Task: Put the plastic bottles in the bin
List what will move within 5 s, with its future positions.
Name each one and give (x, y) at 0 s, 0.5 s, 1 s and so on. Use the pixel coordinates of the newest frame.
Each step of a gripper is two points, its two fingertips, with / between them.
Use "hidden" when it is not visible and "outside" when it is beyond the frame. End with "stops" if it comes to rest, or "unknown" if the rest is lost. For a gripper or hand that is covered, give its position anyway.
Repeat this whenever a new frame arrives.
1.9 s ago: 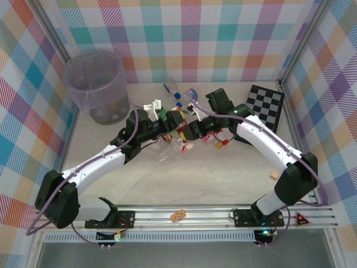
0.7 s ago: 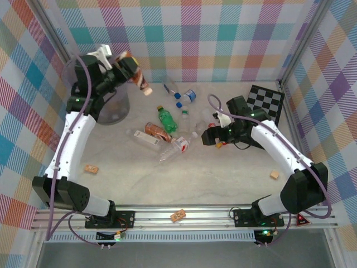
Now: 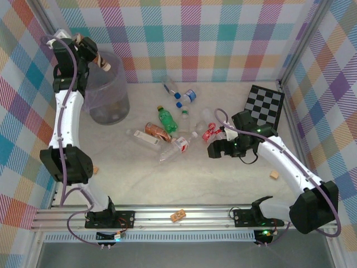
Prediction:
brown tea bottle with cream cap: (91, 52) (98, 70) (104, 80) (107, 84) stops
robot's left gripper: (80, 50)/(88, 42) (94, 70)/(102, 65) (98, 81)/(110, 75) (95, 79)/(111, 71) (82, 61)/(103, 52) (125, 107)/(143, 101) (146, 138)/(159, 130) (146, 135)/(158, 127) (148, 136)/(160, 127) (149, 134)/(161, 125) (150, 133)/(162, 124)
robot's right gripper: (210, 154)/(226, 154) (211, 158)/(228, 158) (212, 158)/(228, 158) (212, 156)/(230, 156) (215, 143)/(235, 141) (217, 131)/(233, 130) (219, 135)/(232, 133) (218, 136)/(230, 135) (217, 134)/(229, 134) (215, 135)/(226, 134) (216, 135)/(224, 135)

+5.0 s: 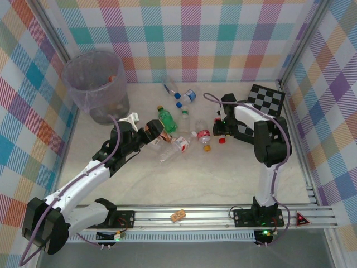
clear bottle with red cap: (221, 123) (207, 123) (193, 122) (182, 122) (183, 118) (170, 99) (118, 62) (78, 60) (86, 72) (95, 83) (99, 88)
robot's left gripper: (150, 133)/(162, 124) (159, 125)/(167, 115) (181, 124)/(188, 114) (185, 119)/(188, 113) (188, 118)/(190, 112) (178, 95)/(181, 90) (111, 57)/(114, 50) (77, 57)/(80, 49) (84, 73)/(91, 66) (93, 85)/(107, 78) (87, 81)/(105, 74)
robot's right gripper: (216, 135)/(224, 135) (215, 123)/(221, 123) (190, 135)/(195, 134) (186, 137)/(191, 135) (184, 134)/(198, 131) (214, 127)/(230, 129) (213, 136)/(229, 139) (214, 142)/(230, 145) (214, 143)/(230, 146) (213, 143)/(229, 146) (214, 141)/(230, 143)

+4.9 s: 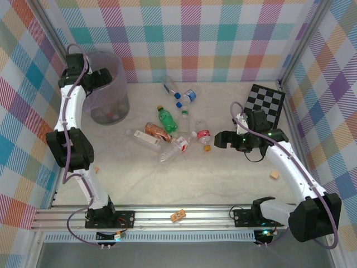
clear bottle with yellow cap and red label: (203, 135) (203, 135) (204, 134) (206, 133) (205, 129) (189, 136) (187, 136) (183, 133) (161, 102) (108, 65) (91, 63)
robot's left gripper: (90, 84)/(107, 77) (77, 80)/(99, 72) (125, 119)/(142, 114) (139, 135)/(152, 126) (154, 135)/(164, 126) (178, 134)/(186, 126) (186, 131)/(191, 126) (183, 131)/(189, 127) (163, 100)/(170, 95) (101, 57)/(107, 50) (81, 59)/(86, 50)
robot's right gripper: (215, 142)/(231, 145) (206, 137)/(220, 138) (199, 138)/(214, 138) (201, 141)/(212, 141) (199, 137)/(209, 136) (183, 145)/(189, 143) (180, 146)/(185, 144) (185, 145)/(193, 140) (197, 144)/(208, 138) (200, 148)/(211, 143) (202, 152)/(213, 148)

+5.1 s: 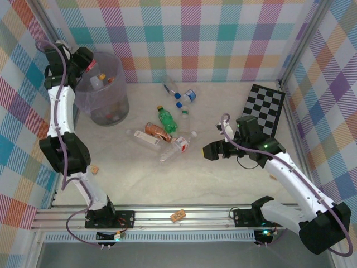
clear bottle with yellow cap and red label: (89, 64) (99, 79) (103, 84) (105, 91) (106, 97) hidden (106, 97) stops
clear bottle with white cap and red-white label: (177, 147) (177, 147) (177, 147) (177, 147) (177, 147) (177, 147) (179, 148) (184, 148) (186, 148) (184, 144) (184, 142)
robot's left gripper: (83, 62)/(88, 53) (100, 78)/(108, 73) (101, 84)/(114, 78) (94, 80)/(111, 74) (71, 71)/(94, 65) (121, 119)/(141, 118) (130, 146)/(150, 144) (139, 146)/(158, 145) (167, 144)/(182, 145) (178, 147)/(191, 149) (180, 145)/(189, 146)
robot's right gripper: (202, 152)/(213, 148) (202, 152)/(214, 148) (203, 151)/(215, 148) (203, 147)/(217, 149) (192, 141)/(206, 149) (183, 134)/(195, 144) (179, 137)/(189, 147) (184, 138)/(193, 145) (187, 138)/(197, 139) (180, 131)/(188, 132) (180, 127)/(191, 130)

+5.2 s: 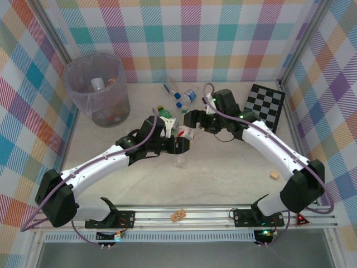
clear bottle with white cap and red-white label: (184, 141) (174, 116) (120, 66) (101, 64) (91, 71) (92, 76) (92, 80) (92, 82) (92, 84) stops
robot's left gripper: (181, 144)/(190, 145) (170, 120)/(179, 121) (117, 68)/(126, 65) (86, 58)/(92, 53) (88, 78)/(96, 75) (86, 92)/(104, 88) (79, 81)/(100, 77) (76, 75)/(100, 70) (128, 122)/(146, 117) (137, 141)/(152, 133) (136, 140)/(151, 132)
robot's right gripper: (185, 122)/(199, 126) (209, 116)/(225, 120) (208, 134)/(223, 137) (210, 142)/(225, 144) (210, 143)/(225, 145) (208, 143)/(223, 145) (208, 141)/(224, 143) (201, 135)/(219, 137) (183, 128)/(199, 128) (175, 127)/(191, 126) (179, 131)/(191, 130)

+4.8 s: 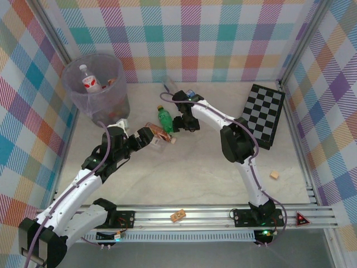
clear bottle with green neck band: (185, 120) (189, 121) (195, 119) (184, 126) (182, 128) (175, 115) (135, 82) (92, 64) (95, 72) (98, 80) (98, 82)
robot's left gripper: (136, 140)/(151, 132) (141, 138)/(153, 129) (158, 131)/(167, 121) (178, 124)/(187, 114) (183, 120)/(187, 116) (182, 113)/(187, 108) (122, 66)/(127, 59) (71, 50)/(77, 42) (88, 74)/(94, 67) (89, 76)/(102, 66) (82, 73)/(98, 62)
robot's right gripper: (178, 131)/(191, 130) (185, 134)/(196, 132) (192, 133)/(201, 130) (184, 143)/(192, 137) (184, 144)/(192, 139) (188, 141)/(203, 132) (199, 144)/(216, 138) (200, 148)/(217, 142) (200, 149)/(217, 144) (201, 149)/(218, 144) (204, 147)/(222, 144)

